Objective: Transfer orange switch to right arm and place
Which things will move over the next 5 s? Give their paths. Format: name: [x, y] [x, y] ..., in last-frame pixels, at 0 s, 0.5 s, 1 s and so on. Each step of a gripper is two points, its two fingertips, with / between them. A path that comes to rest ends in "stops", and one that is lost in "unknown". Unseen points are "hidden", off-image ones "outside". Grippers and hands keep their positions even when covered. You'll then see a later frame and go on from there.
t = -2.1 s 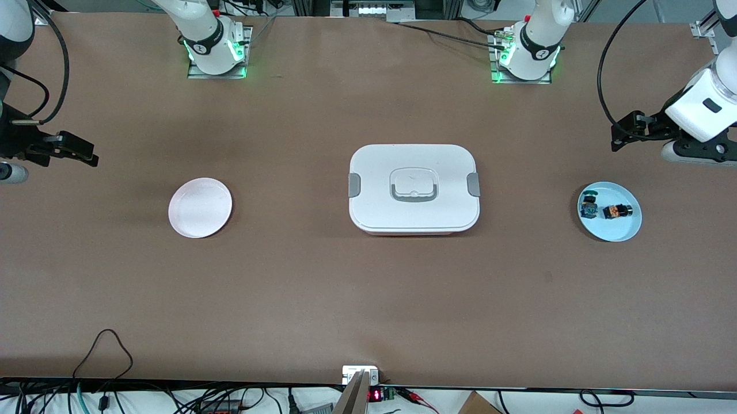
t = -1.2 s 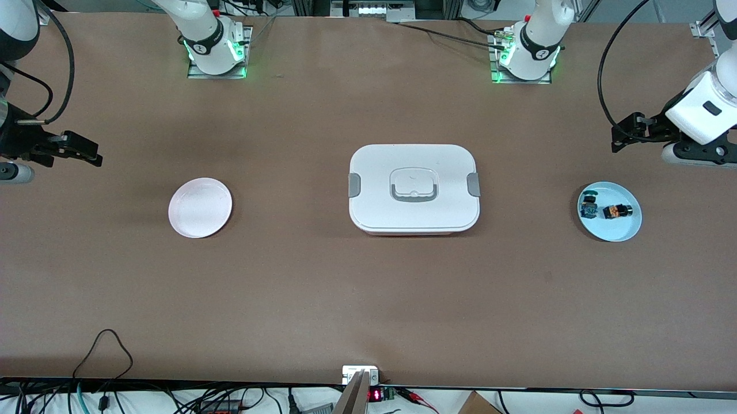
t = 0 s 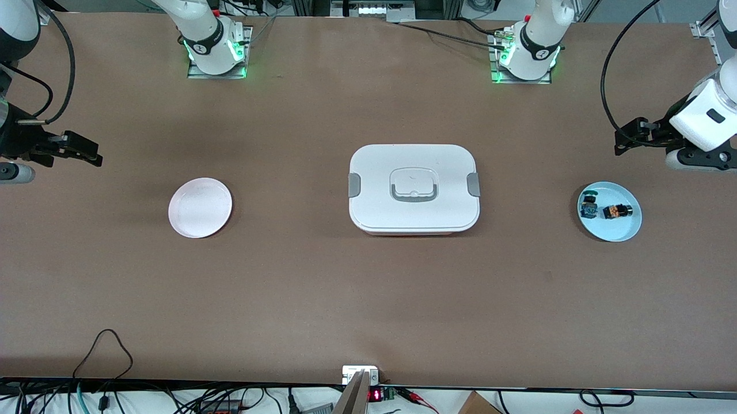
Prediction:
orange and black switch: [618, 212] [618, 212] [618, 212] [618, 212] [618, 212] [618, 211] [616, 210] [616, 210] [629, 207] [607, 200] [555, 192]
robot's left gripper: [617, 151]/[664, 154] [617, 153]/[663, 155] [624, 177]/[664, 174] [626, 211]/[663, 207] [617, 219]/[650, 216] [608, 217]/[639, 215] [606, 216]/[634, 215] [608, 217]/[631, 216] [623, 212]/[648, 212] [608, 202]/[634, 207] [542, 192]/[563, 203]

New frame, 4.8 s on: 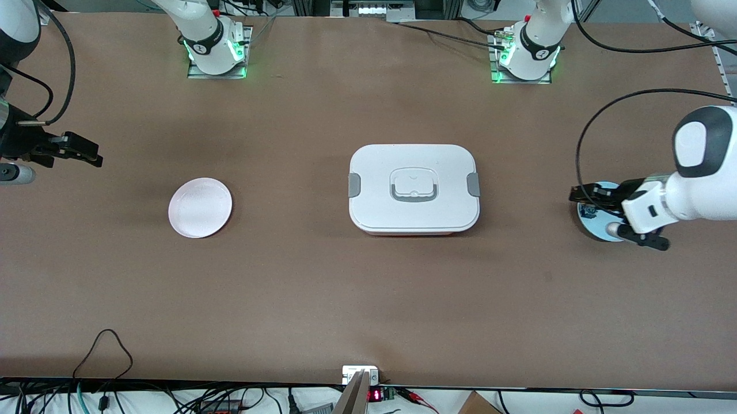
orange and black switch: [578, 195] [520, 186] [473, 190] [411, 186] [360, 179] [337, 170] [334, 168] [326, 166] stops
robot's left gripper: [573, 197]/[596, 205] [511, 181]/[524, 200] [469, 173]/[468, 202] [415, 164]/[413, 198] [355, 161]/[357, 196] [331, 151]/[334, 186] [331, 151]/[333, 185] [324, 149]/[327, 183] [317, 146]/[320, 180] stops
robot's right gripper: [54, 163]/[98, 163] [54, 164]/[99, 164] [64, 166]/[106, 166] [109, 163]/[141, 158] [180, 158]/[193, 150] [226, 159]/[224, 156] [270, 156]/[263, 157] [309, 153]/[300, 159] [320, 156]/[312, 163] stops

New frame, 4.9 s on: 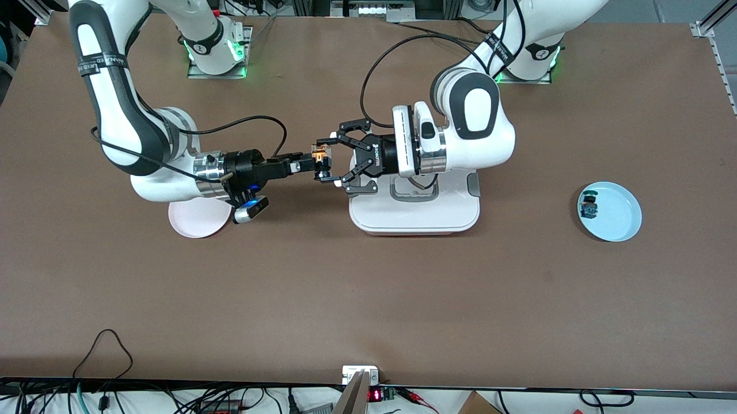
orange and black switch: [321, 163] [321, 163] [321, 163] [318, 164] [309, 168] [280, 172] [248, 175] [211, 173] [178, 185] [175, 197] [181, 200]
robot's left gripper: [317, 146]/[320, 180] [317, 146]/[320, 180] [318, 144]/[321, 182] [321, 141]/[325, 186] [331, 139]/[334, 186] [344, 128]/[344, 175] [347, 120]/[351, 163] [379, 118]/[389, 155] [453, 133]/[475, 164] [554, 165]/[592, 184] [588, 151]/[633, 154]
robot's right gripper: [323, 157]/[315, 164] [327, 158]/[323, 160] [327, 158]/[324, 160] [325, 159]/[321, 161] [314, 164]/[311, 165] [283, 169]/[283, 169] [249, 175]/[251, 171] [206, 171]/[213, 163] [169, 192]/[177, 180] [170, 204]/[177, 191] [175, 208]/[180, 194]

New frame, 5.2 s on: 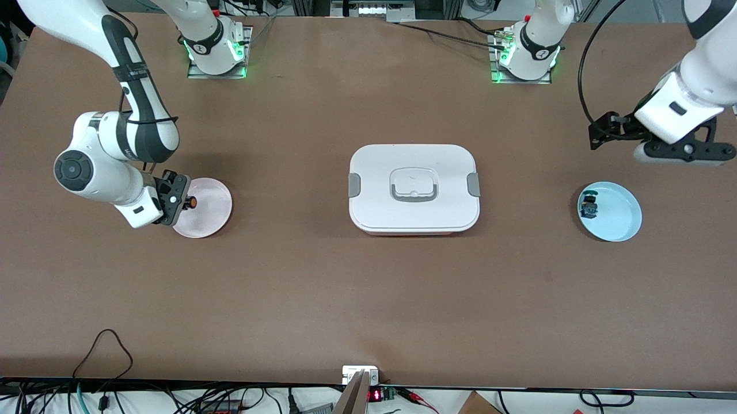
orange and black switch: [183, 201] [196, 200] stops
robot's left gripper: [593, 146]/[640, 148] [605, 150]/[653, 151] [608, 151]/[656, 151] [610, 151]/[658, 152] [617, 155]/[664, 153] [619, 155]/[666, 153] [619, 155]/[666, 153] [620, 156]/[667, 154] [623, 157]/[670, 155] [632, 158]/[678, 155] [631, 158]/[678, 155]
robot's right gripper: [177, 209]/[182, 196] [189, 208]/[194, 195] [192, 210]/[196, 197] [192, 212]/[198, 194] [169, 213]/[179, 182] [131, 223]/[148, 188] [115, 208]/[146, 181] [115, 188]/[152, 181] [65, 176]/[109, 176] [21, 167]/[68, 171] [47, 170]/[90, 174]

